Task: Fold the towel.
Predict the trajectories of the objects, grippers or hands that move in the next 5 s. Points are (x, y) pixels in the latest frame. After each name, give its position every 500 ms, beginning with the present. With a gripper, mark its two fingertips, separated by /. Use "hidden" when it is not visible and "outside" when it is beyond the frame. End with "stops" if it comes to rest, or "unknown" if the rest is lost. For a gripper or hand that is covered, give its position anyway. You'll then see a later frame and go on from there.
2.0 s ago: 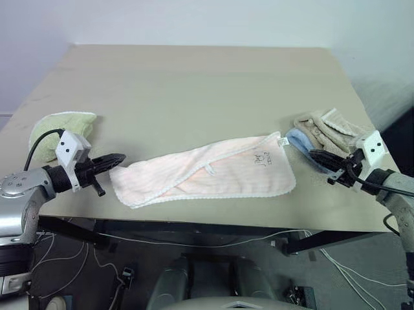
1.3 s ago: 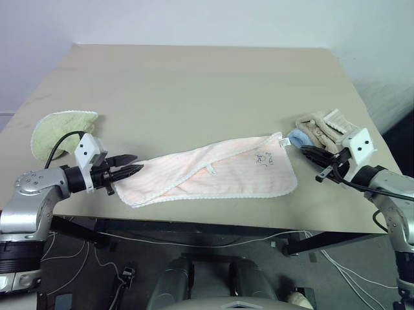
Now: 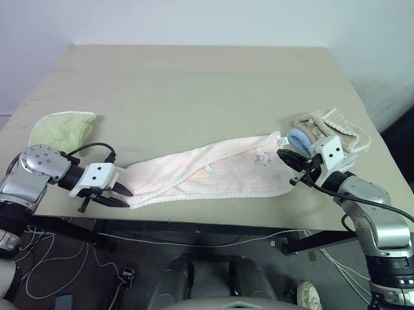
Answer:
pink towel: (210, 171) (209, 171) (209, 171) (208, 170) (208, 170) (208, 170) (210, 169) (206, 172) (206, 172) (206, 172) (202, 154)
left gripper: (133, 195)/(130, 206) (135, 192)/(134, 201) (137, 190)/(137, 196) (139, 187)/(140, 192) (139, 181)/(142, 187) (140, 180)/(144, 187) (144, 168)/(148, 173) (143, 172)/(148, 177) (140, 169)/(145, 174) (134, 167)/(138, 172) (121, 129)/(125, 133)
right gripper: (279, 150)/(277, 152) (275, 144)/(271, 150) (271, 138)/(264, 148) (270, 133)/(262, 147) (272, 131)/(265, 145) (270, 132)/(263, 145) (270, 132)/(263, 145) (268, 133)/(261, 147) (267, 134)/(261, 149) (265, 116)/(261, 141) (277, 107)/(275, 121)

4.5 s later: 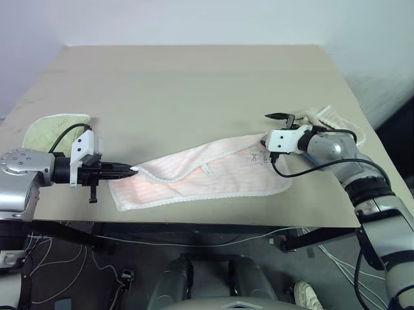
pink towel: (206, 172) (202, 154) (197, 137) (191, 82) (195, 154) (195, 146) (194, 141) (196, 143) stops
left gripper: (134, 167)/(138, 172) (121, 129)/(125, 133) (109, 91)/(112, 94) (89, 65)/(93, 67) (96, 155)/(101, 158) (113, 128)/(116, 130) (122, 123)/(125, 126) (100, 114)/(124, 130) (112, 110)/(134, 128) (135, 115)/(151, 135) (157, 138)/(168, 160)
right gripper: (265, 116)/(261, 141) (277, 107)/(275, 121) (289, 98)/(289, 101) (310, 74)/(309, 77) (285, 178)/(284, 183) (276, 133)/(275, 138) (272, 123)/(270, 128) (278, 114)/(268, 141) (267, 137)/(263, 152) (256, 156)/(259, 162) (261, 139)/(268, 161)

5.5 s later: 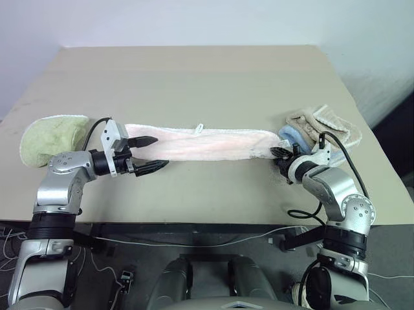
pink towel: (199, 143) (198, 144) (197, 144) (193, 144) (188, 143) (187, 144) (184, 144) (183, 145) (185, 145) (188, 145) (191, 145)
left gripper: (158, 139)/(169, 161) (162, 141)/(173, 162) (166, 143)/(177, 164) (167, 143)/(179, 164) (167, 144)/(180, 165) (161, 141)/(175, 159) (140, 141)/(159, 149) (137, 148)/(142, 155) (136, 150)/(137, 157) (138, 146)/(139, 154) (140, 142)/(142, 150)
right gripper: (270, 149)/(273, 159) (259, 143)/(263, 148) (243, 132)/(247, 137) (218, 141)/(223, 146) (197, 150)/(201, 154) (202, 128)/(190, 144) (206, 131)/(202, 137) (204, 124)/(202, 127) (210, 115)/(208, 117) (216, 123)/(214, 126) (221, 131)/(219, 134)

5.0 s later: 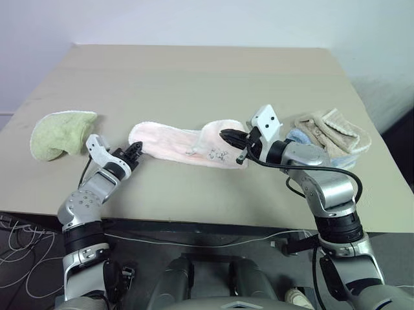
pink towel: (191, 145) (197, 138) (204, 140) (201, 142) (202, 141) (202, 141) (201, 145) (201, 144) (202, 143) (206, 143) (206, 143)
left gripper: (140, 142)/(142, 150) (188, 128)/(190, 132) (223, 141)/(226, 143) (201, 150)/(204, 152) (197, 141)/(210, 157) (182, 119)/(188, 123) (195, 143)/(198, 146) (194, 145)/(196, 147) (193, 145)/(193, 148) (197, 146)/(196, 149) (191, 145)/(190, 149)
right gripper: (221, 131)/(219, 134) (233, 129)/(231, 132) (243, 129)/(241, 131) (245, 129)/(243, 131) (243, 128)/(241, 130) (221, 119)/(219, 121) (206, 144)/(204, 147) (211, 139)/(209, 141) (218, 133)/(216, 135) (224, 129)/(223, 131) (230, 141)/(228, 144)

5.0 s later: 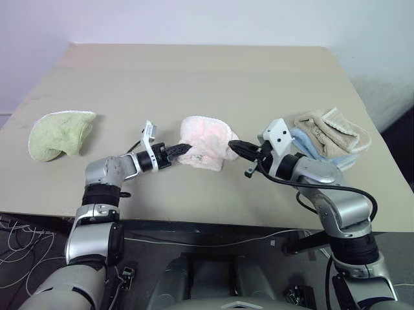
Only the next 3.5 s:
pink towel: (206, 143) (136, 98) (51, 122) (63, 127) (71, 139) (71, 140) stops
left gripper: (191, 145)/(190, 149) (125, 90)/(126, 94) (34, 125)/(35, 128) (58, 129)/(59, 133) (78, 159)/(78, 164) (116, 150)/(118, 154) (155, 141)/(158, 145) (179, 134)/(181, 136)
right gripper: (230, 141)/(228, 144) (238, 137)/(236, 139) (237, 135)/(235, 138) (236, 132)/(234, 135) (237, 133)/(235, 136) (239, 132)/(237, 134) (241, 130)/(239, 133) (245, 134)/(243, 136)

